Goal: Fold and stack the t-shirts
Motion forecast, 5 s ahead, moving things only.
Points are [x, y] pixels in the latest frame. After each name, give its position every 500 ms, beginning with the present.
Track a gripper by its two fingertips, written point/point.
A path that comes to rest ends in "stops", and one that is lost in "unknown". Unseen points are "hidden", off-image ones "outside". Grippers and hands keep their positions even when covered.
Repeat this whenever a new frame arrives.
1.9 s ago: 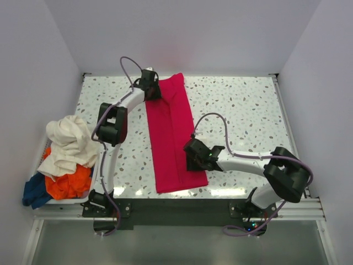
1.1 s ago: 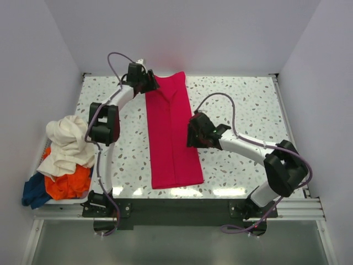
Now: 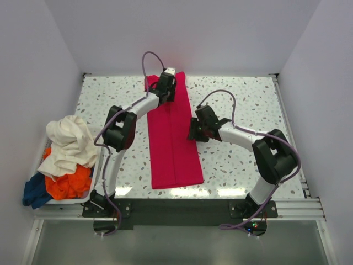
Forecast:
robot's left gripper: [165, 95]/[172, 96] [168, 99]/[173, 100] [168, 102]/[169, 102] [165, 98]/[165, 98] [164, 100]/[165, 100] [161, 102]/[168, 103] [155, 104]/[165, 104] [145, 136]/[152, 134] [145, 169]/[152, 167] [151, 178]/[156, 176] [149, 185]/[154, 184]
robot's right gripper: [188, 139]/[195, 140] [188, 139]/[195, 140] [188, 140]/[195, 141] [188, 142]/[196, 142] [190, 142]/[198, 143] [194, 141]/[201, 142] [198, 152]/[206, 153] [199, 164]/[207, 165] [200, 177]/[207, 177] [199, 180]/[206, 181] [199, 180]/[205, 180]

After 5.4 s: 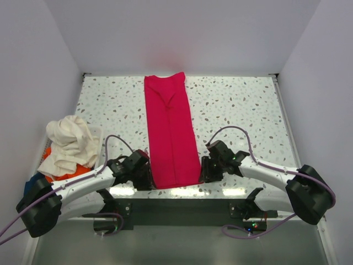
red t-shirt: [172, 132] [172, 132] [172, 134] [173, 136] [171, 128] [170, 121] [170, 117] [170, 115] stops
robot's left gripper: [152, 189]/[156, 187] [154, 188]/[156, 187] [156, 189]/[156, 189] [156, 189]/[156, 189] [161, 167]/[161, 167] [161, 141]/[161, 141] [160, 127]/[160, 127] [156, 122]/[156, 122] [152, 121]/[152, 121] [153, 119]/[153, 119] [144, 113]/[149, 111]
robot's right gripper: [199, 181]/[205, 182] [198, 181]/[202, 181] [200, 182]/[200, 182] [203, 186]/[203, 186] [193, 162]/[193, 162] [185, 138]/[185, 138] [186, 123]/[186, 123] [187, 116]/[188, 116] [188, 115]/[188, 115] [189, 112]/[189, 112] [189, 103]/[195, 105]

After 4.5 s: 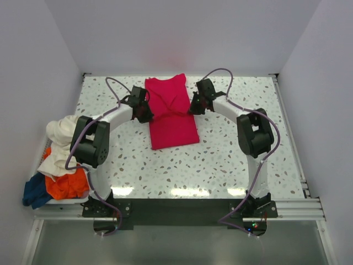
red t-shirt: [170, 113] [170, 113] [170, 113] [171, 113] [174, 118] [177, 131] [179, 137] [181, 137] [182, 135] stops
robot's left gripper: [153, 119]/[153, 119] [143, 115]/[149, 111] [157, 118]/[157, 118] [158, 116]/[159, 116] [158, 123]/[159, 122] [156, 142]/[157, 141] [154, 141]/[156, 139] [158, 137]/[160, 136] [161, 134]/[163, 133] [155, 126]/[163, 123] [149, 154]/[158, 151]
robot's right gripper: [189, 112]/[189, 112] [188, 103]/[194, 105] [184, 111]/[186, 112] [186, 111]/[189, 112] [189, 118]/[191, 119] [194, 138]/[196, 138] [198, 143]/[201, 143] [202, 143]/[205, 143] [201, 133]/[204, 134] [206, 132]/[212, 133] [203, 163]/[209, 164]

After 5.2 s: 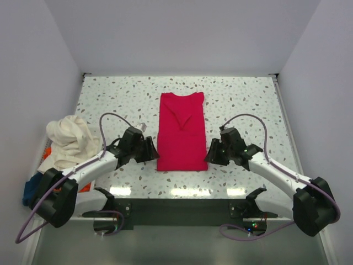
red t-shirt: [182, 132] [182, 132] [182, 132] [182, 132] [182, 135] [184, 137] [185, 138] [185, 135] [184, 127] [184, 121] [183, 118]
robot's left gripper: [151, 159]/[159, 156] [152, 169]/[160, 166] [156, 169]/[162, 167] [159, 170]/[164, 168] [162, 172]/[162, 172] [163, 171]/[163, 171] [163, 168]/[163, 168] [164, 157]/[164, 157] [166, 127]/[166, 127] [168, 106]/[168, 106] [160, 98]/[167, 94]
robot's right gripper: [204, 160]/[210, 162] [206, 168]/[212, 169] [205, 167]/[210, 169] [204, 167]/[208, 169] [206, 169]/[206, 169] [211, 171]/[211, 171] [213, 167]/[213, 167] [212, 161]/[212, 161] [206, 131]/[206, 131] [205, 108]/[205, 108] [202, 98]/[210, 101]

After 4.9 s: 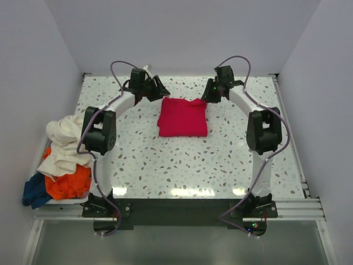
red t-shirt: [183, 118] [183, 118] [183, 118] [183, 118] [186, 116] [187, 115] [187, 115] [187, 115] [188, 114] [207, 105] [231, 97]
robot's left gripper: [163, 97]/[170, 93] [160, 99]/[164, 96] [168, 106]/[170, 105] [166, 108]/[167, 107] [166, 110]/[167, 109] [166, 110]/[169, 108] [168, 104]/[173, 102] [170, 98]/[175, 96] [166, 92]/[171, 90] [159, 98]/[165, 97] [153, 113]/[159, 112]
robot's right gripper: [202, 99]/[206, 100] [205, 102]/[212, 104] [199, 113]/[202, 114] [200, 113]/[204, 114] [199, 101]/[202, 103] [199, 96]/[207, 100] [205, 103]/[213, 106] [202, 110]/[209, 111] [203, 111]/[203, 111] [220, 101]/[220, 101] [246, 91]/[247, 91]

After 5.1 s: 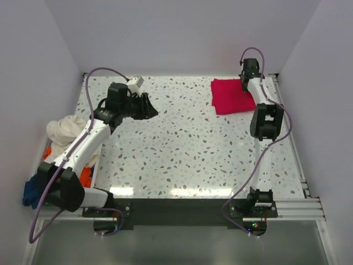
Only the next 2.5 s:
red t-shirt: [235, 96] [245, 93] [252, 91] stops
robot's left gripper: [151, 113]/[158, 113] [148, 115]/[155, 115] [149, 116]/[155, 116] [150, 118]/[156, 118] [147, 122]/[154, 122] [135, 127]/[143, 127]
robot's right gripper: [251, 89]/[251, 89] [261, 86]/[261, 86] [269, 85]/[269, 85] [260, 83]/[277, 81] [243, 86]/[262, 88] [208, 126]/[226, 126]

